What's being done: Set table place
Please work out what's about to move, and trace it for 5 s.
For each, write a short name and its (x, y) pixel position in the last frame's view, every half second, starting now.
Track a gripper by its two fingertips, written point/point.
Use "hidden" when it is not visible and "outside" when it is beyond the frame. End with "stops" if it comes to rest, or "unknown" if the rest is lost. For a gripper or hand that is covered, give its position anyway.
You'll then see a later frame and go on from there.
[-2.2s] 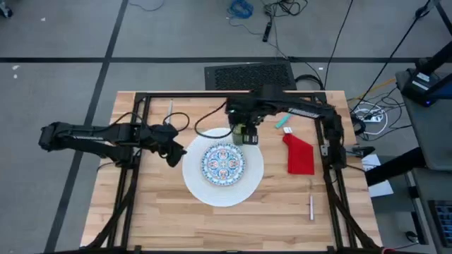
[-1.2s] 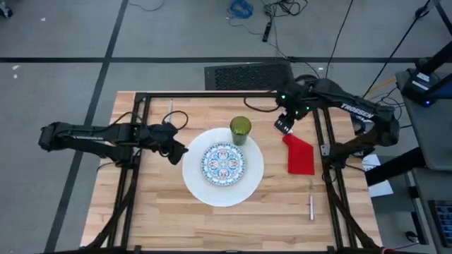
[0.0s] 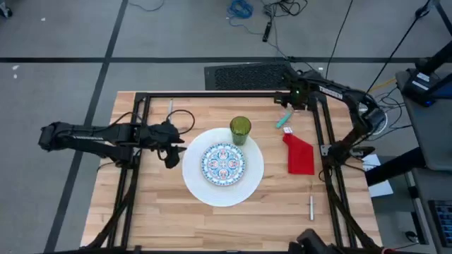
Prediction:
spoon with teal handle: (289, 116) (289, 116) (289, 116) (289, 116) (288, 116) (285, 115) (282, 114) (278, 119) (271, 134) (265, 155) (258, 165)
right gripper: (285, 107)/(297, 114) (285, 108)/(297, 115) (286, 109)/(297, 116) (286, 111)/(296, 117) (284, 113)/(292, 118) (282, 114)/(288, 117) (280, 116)/(284, 116) (278, 123)/(281, 123) (272, 139)/(275, 138) (264, 158)/(267, 158) (257, 167)/(260, 167)

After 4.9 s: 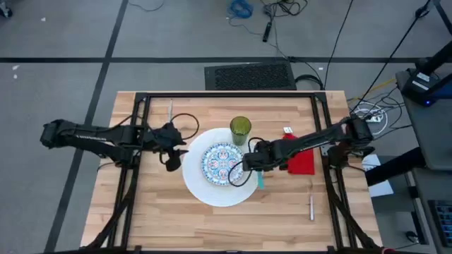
left gripper: (189, 151)/(186, 144) (189, 154)/(187, 146) (189, 154)/(187, 146) (189, 154)/(187, 146) (188, 154)/(187, 146) (188, 153)/(186, 146) (186, 147)/(184, 140) (178, 128)/(172, 122) (172, 120)/(161, 118) stops
right gripper: (257, 168)/(261, 168) (256, 162)/(259, 162) (255, 162)/(259, 162) (255, 163)/(259, 163) (254, 163)/(259, 163) (251, 162)/(261, 162) (244, 156)/(257, 155) (239, 152)/(251, 147) (248, 158)/(259, 147) (250, 158)/(260, 146) (252, 158)/(262, 145)

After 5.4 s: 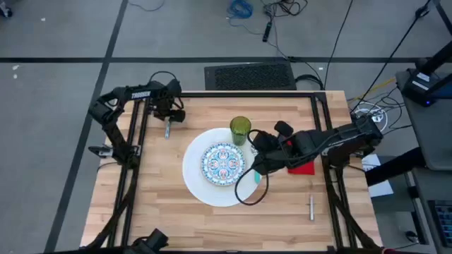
knife with light blue handle: (169, 119) (172, 119) (180, 129) (185, 146) (186, 163) (183, 180) (181, 196) stops
left gripper: (171, 119)/(164, 119) (173, 120)/(169, 120) (180, 131)/(177, 131) (185, 149)/(182, 148) (186, 167)/(183, 166) (184, 184)/(181, 183) (182, 200)/(179, 200) stops
right gripper: (254, 158)/(263, 145) (255, 157)/(265, 143) (256, 156)/(266, 142) (253, 161)/(262, 147) (251, 166)/(257, 151) (250, 171)/(255, 154) (252, 176)/(254, 159) (253, 176)/(255, 160) (251, 177)/(254, 160) (251, 176)/(254, 159) (250, 174)/(253, 157)

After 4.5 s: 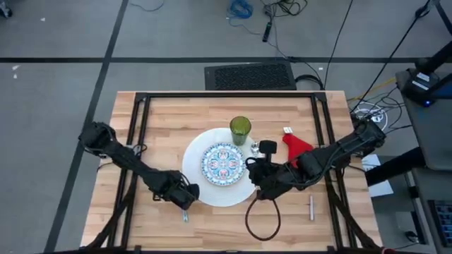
knife with light blue handle: (184, 198) (183, 199) (192, 209) (202, 219) (229, 204) (245, 203) (255, 204) (257, 205) (257, 205) (257, 205) hidden
left gripper: (185, 202)/(182, 202) (184, 202)/(182, 202) (194, 210)/(191, 209) (204, 218)/(201, 217) (229, 206)/(226, 204) (245, 204)/(242, 203) (255, 203)/(246, 200) (246, 200)/(235, 193) (210, 180)/(205, 169) (190, 165)/(189, 151) (190, 163)/(190, 149)
right gripper: (251, 176)/(254, 159) (250, 174)/(253, 157) (250, 172)/(253, 155) (251, 171)/(254, 154) (252, 168)/(256, 152) (255, 168)/(259, 151) (256, 167)/(260, 150) (258, 167)/(261, 150) (256, 166)/(262, 151) (252, 180)/(264, 181) (246, 195)/(261, 204)

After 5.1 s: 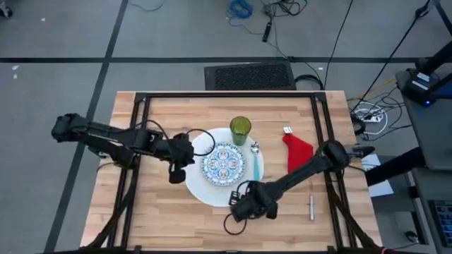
knife with light blue handle: hidden hidden hidden (255, 202) (256, 195) (253, 179) (228, 152) (216, 167) (215, 179) (203, 182) (207, 180)
left gripper: (191, 164)/(191, 150) (189, 168)/(190, 154) (190, 168)/(190, 154) (190, 168)/(191, 154) (190, 168)/(191, 154) (194, 168)/(195, 155) (210, 168)/(211, 163) (206, 164)/(209, 159) (201, 189)/(213, 179) (204, 198)/(215, 184) (208, 196)/(216, 185)
right gripper: (244, 198)/(261, 207) (248, 200)/(262, 211) (250, 202)/(259, 209) (252, 204)/(257, 206) (254, 199)/(258, 200) (252, 188)/(255, 188) (230, 168)/(233, 165) (217, 177)/(219, 172) (213, 190)/(215, 184) (203, 192)/(205, 185) (209, 191)/(208, 180)

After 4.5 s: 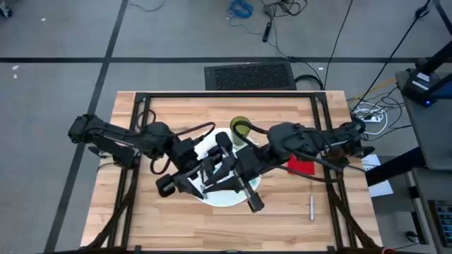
knife with light blue handle: (203, 182) (207, 180) (211, 178) (215, 176) (231, 123) (231, 113) (230, 122) (230, 128) (229, 127) (231, 126) (249, 124)
left gripper: (204, 198)/(215, 184) (208, 196)/(216, 185) (212, 193)/(217, 187) (215, 190)/(218, 188) (230, 147)/(229, 144) (230, 132)/(227, 129) (226, 135)/(224, 131) (224, 138)/(223, 133) (224, 137)/(222, 133) (224, 140)/(221, 132) (213, 142)/(208, 128)
right gripper: (203, 192)/(205, 185) (209, 191)/(208, 180) (214, 190)/(212, 175) (219, 189)/(215, 169) (247, 153)/(252, 142) (240, 139)/(250, 133) (229, 138)/(239, 131) (224, 135)/(232, 128) (223, 129)/(231, 126) (226, 128)/(231, 127) (243, 129)/(247, 127)

